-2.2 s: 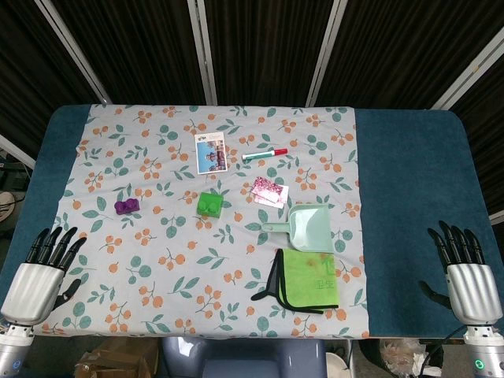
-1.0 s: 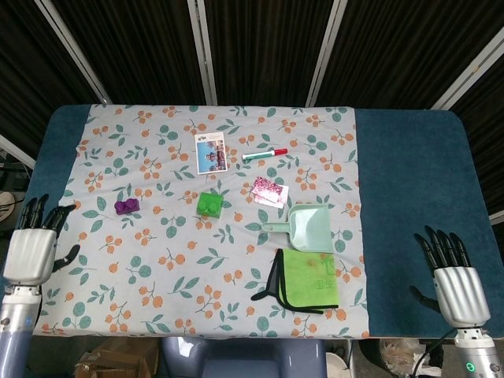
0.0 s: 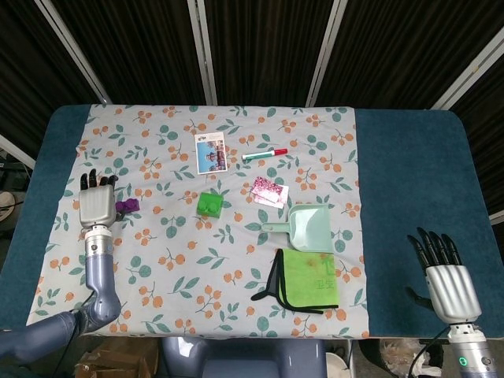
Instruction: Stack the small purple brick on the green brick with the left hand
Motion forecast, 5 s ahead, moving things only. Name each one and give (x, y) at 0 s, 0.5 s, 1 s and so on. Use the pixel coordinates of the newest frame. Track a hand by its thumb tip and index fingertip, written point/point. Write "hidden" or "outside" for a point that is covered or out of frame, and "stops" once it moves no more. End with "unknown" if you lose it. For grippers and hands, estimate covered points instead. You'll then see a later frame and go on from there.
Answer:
small purple brick: (127, 206) (127, 206) (127, 206) (127, 206) (128, 207) (129, 208) (128, 209) (130, 202) (154, 194) (185, 197) (195, 200)
left hand: (123, 213)/(117, 178) (125, 217)/(118, 186) (129, 220)/(122, 192) (131, 219)/(127, 193) (132, 217)/(129, 195) (132, 216)/(129, 197) (131, 216)/(128, 196) (133, 210)/(131, 190) (156, 202)/(155, 182) (185, 205)/(186, 184) (194, 209)/(199, 187)

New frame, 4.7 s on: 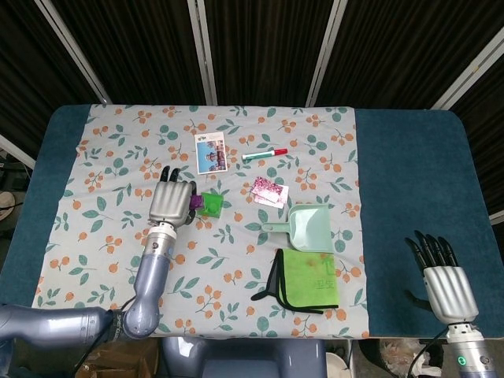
small purple brick: (191, 201) (198, 200) (204, 200) (209, 205) (209, 206) (209, 205) (206, 205) (203, 206) (202, 206) (202, 206) hidden
left hand: (191, 209)/(193, 187) (196, 208)/(203, 187) (202, 208)/(212, 188) (206, 213)/(217, 192) (206, 213)/(218, 193) (206, 213)/(217, 193) (203, 213)/(214, 193) (201, 213)/(212, 194) (199, 214)/(210, 194) (200, 215)/(211, 194) (202, 217)/(216, 186)

